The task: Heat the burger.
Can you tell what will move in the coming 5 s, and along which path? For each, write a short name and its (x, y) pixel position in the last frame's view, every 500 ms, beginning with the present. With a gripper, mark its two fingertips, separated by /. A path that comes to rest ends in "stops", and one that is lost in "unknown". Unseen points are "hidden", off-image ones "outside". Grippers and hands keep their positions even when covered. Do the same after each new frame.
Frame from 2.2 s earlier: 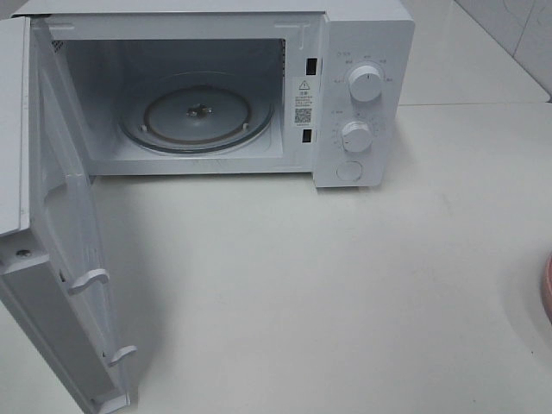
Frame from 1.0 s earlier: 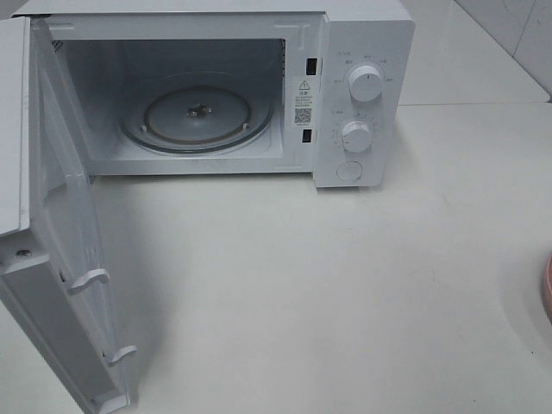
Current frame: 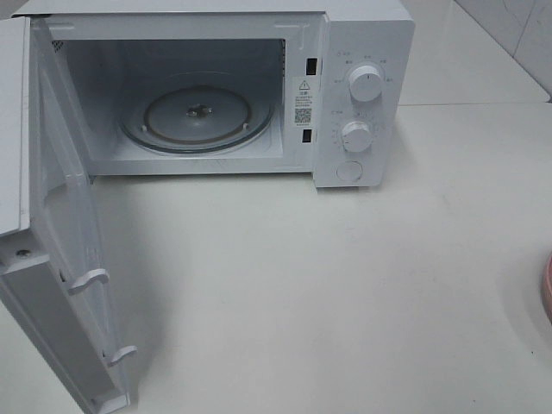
white microwave door: (62, 216) (62, 216) (62, 216) (62, 216) (62, 216) (64, 215) (71, 213) (100, 200) (125, 179) (148, 150) (168, 120)
black robot gripper: outside outside outside outside outside outside outside (39, 164)/(28, 226) (80, 168)/(77, 220) (133, 151)/(145, 193) (179, 118)/(209, 151)

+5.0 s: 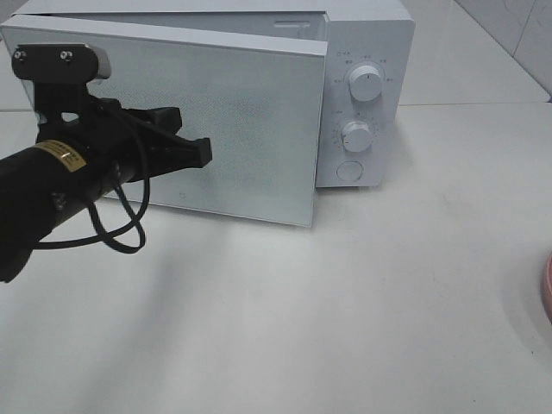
white microwave door: (168, 120) (169, 107) (169, 105) stops
black robot gripper: (179, 118)/(209, 151) (212, 97)/(254, 123) (241, 86)/(287, 108) (258, 86)/(303, 106) (262, 92)/(303, 112) (270, 140)/(294, 169) (248, 183)/(242, 214) (138, 198)/(65, 205) outside outside outside

